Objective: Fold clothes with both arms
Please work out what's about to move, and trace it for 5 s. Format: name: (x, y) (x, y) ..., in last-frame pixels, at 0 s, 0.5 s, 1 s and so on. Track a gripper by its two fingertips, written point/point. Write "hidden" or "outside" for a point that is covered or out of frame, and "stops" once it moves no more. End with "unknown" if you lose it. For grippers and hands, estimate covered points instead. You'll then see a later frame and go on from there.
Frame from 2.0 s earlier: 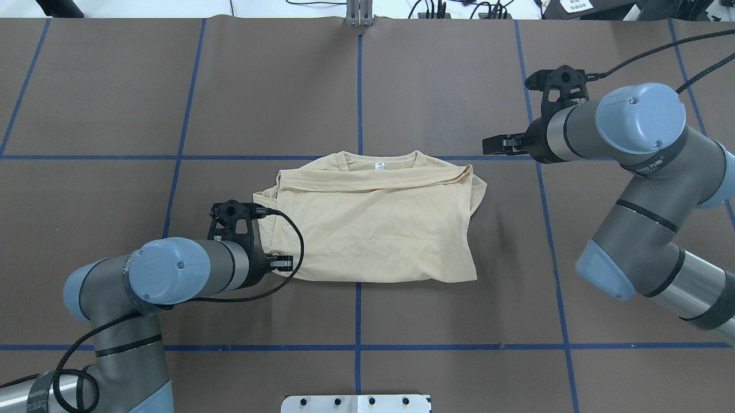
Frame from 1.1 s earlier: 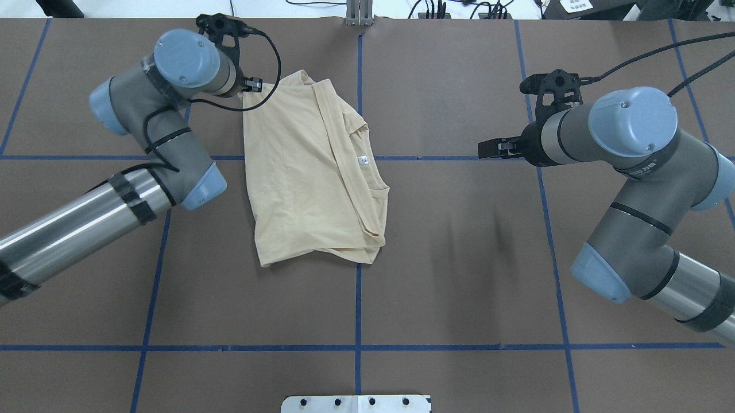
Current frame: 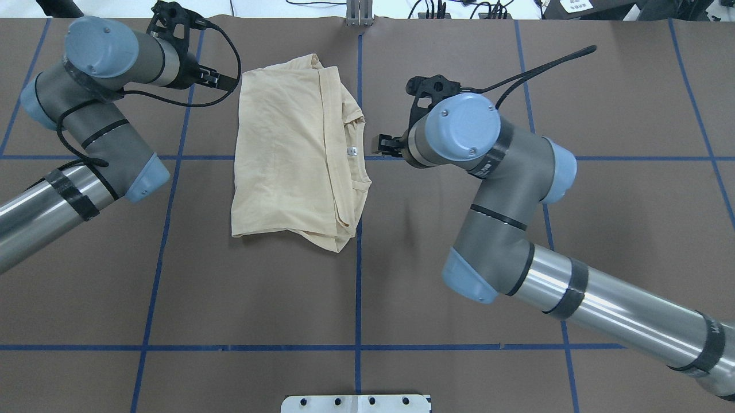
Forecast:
cream T-shirt: (297, 155) (297, 155) (297, 155) (297, 155) (297, 155) (298, 155) (306, 159) (336, 179) (348, 193) stops
robot's right gripper: (384, 151)/(426, 156) (347, 165)/(384, 171) (357, 177)/(381, 180) (359, 179)/(377, 182) (358, 181)/(374, 183) (361, 184)/(371, 185) (370, 185)/(371, 185) (415, 219)/(416, 219) (410, 233)/(420, 233) (374, 210)/(416, 211) (373, 207)/(414, 205)

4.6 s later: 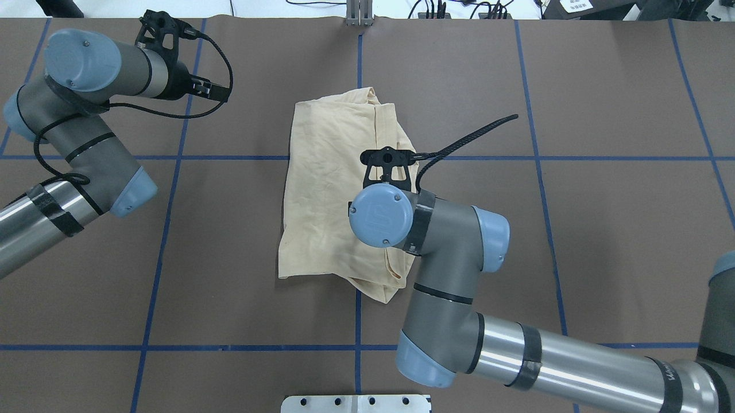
robot's right gripper: (369, 208)/(412, 208) (376, 208)/(416, 205) (382, 209)/(422, 205) (376, 207)/(415, 203) (379, 206)/(419, 202) (389, 204)/(428, 198) (416, 202)/(455, 194) (446, 209)/(487, 200) (413, 189)/(455, 182) (386, 150)/(425, 144) (395, 130)/(432, 122)

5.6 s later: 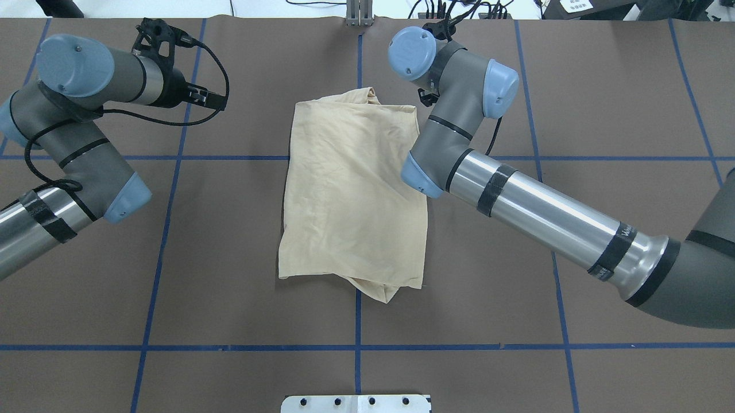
robot's left gripper: (189, 88)/(225, 102) (200, 96)/(237, 106) (234, 167)/(271, 170) (260, 231)/(299, 229) (266, 253)/(300, 250) (279, 263)/(302, 262) (281, 269)/(303, 268) (281, 271)/(302, 269) (295, 271)/(298, 271) stops
robot's right gripper: (446, 101)/(483, 86) (436, 114)/(478, 102) (429, 181)/(475, 177) (415, 226)/(461, 227) (415, 235)/(460, 236) (414, 238)/(459, 239) (413, 239)/(458, 240) (412, 240)/(458, 241) (408, 243)/(453, 244) (389, 245)/(431, 255) (379, 260)/(413, 275)

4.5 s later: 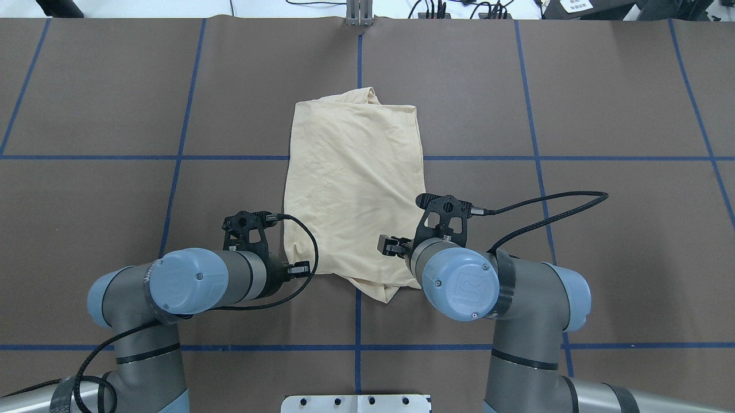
cream T-shirt: (355, 194) (355, 194) (355, 194) (355, 193) (355, 192) (357, 210) (364, 258) (364, 282) (362, 265) (362, 251) (362, 244)
robot's left gripper: (298, 271)/(299, 270) (298, 271)/(299, 271) (298, 271)/(299, 271) (298, 271)/(299, 270) (298, 271)/(299, 270) (302, 270)/(303, 270) (309, 320)/(310, 320) (303, 352)/(304, 352) (310, 304)/(311, 304) (301, 232)/(302, 232) (298, 213)/(299, 213)
robot's right gripper: (390, 244)/(432, 255) (380, 260)/(414, 274) (372, 268)/(405, 283) (371, 274)/(397, 287) (375, 278)/(378, 279) (376, 269)/(378, 271) (385, 329)/(388, 330) (394, 354)/(397, 355) (394, 275)/(397, 276) (401, 224)/(404, 225) (390, 205)/(393, 206)

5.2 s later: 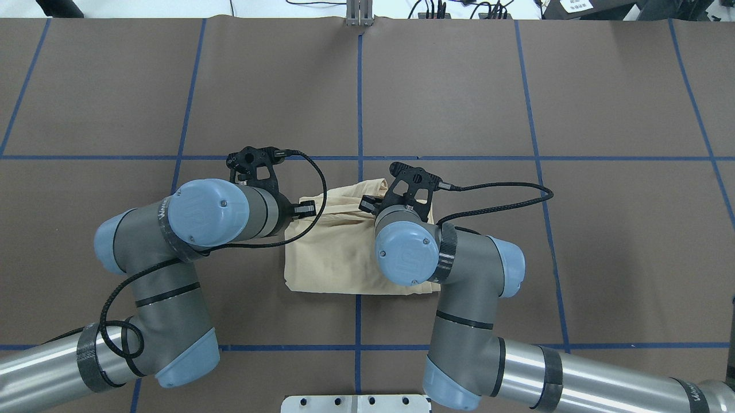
robot's left gripper: (297, 213)/(298, 213) (292, 213)/(305, 212) (277, 207)/(317, 205) (252, 177)/(293, 185) (247, 174)/(288, 183) (247, 174)/(288, 183) (247, 175)/(288, 183) (246, 174)/(286, 182) (229, 172)/(270, 181) (210, 157)/(250, 170) (142, 140)/(181, 153)
robot's right gripper: (389, 203)/(392, 204) (386, 193)/(399, 196) (373, 187)/(414, 194) (353, 212)/(396, 217) (338, 201)/(379, 204) (347, 153)/(387, 154) (346, 145)/(386, 146) (358, 142)/(399, 144) (486, 155)/(532, 148) (713, 179)/outside outside

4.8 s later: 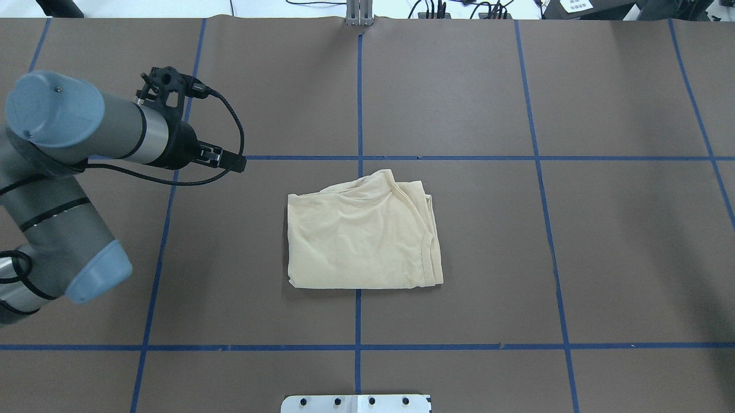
robot's left gripper: (198, 152)/(238, 164) (34, 128)/(73, 145) outside outside outside outside stops

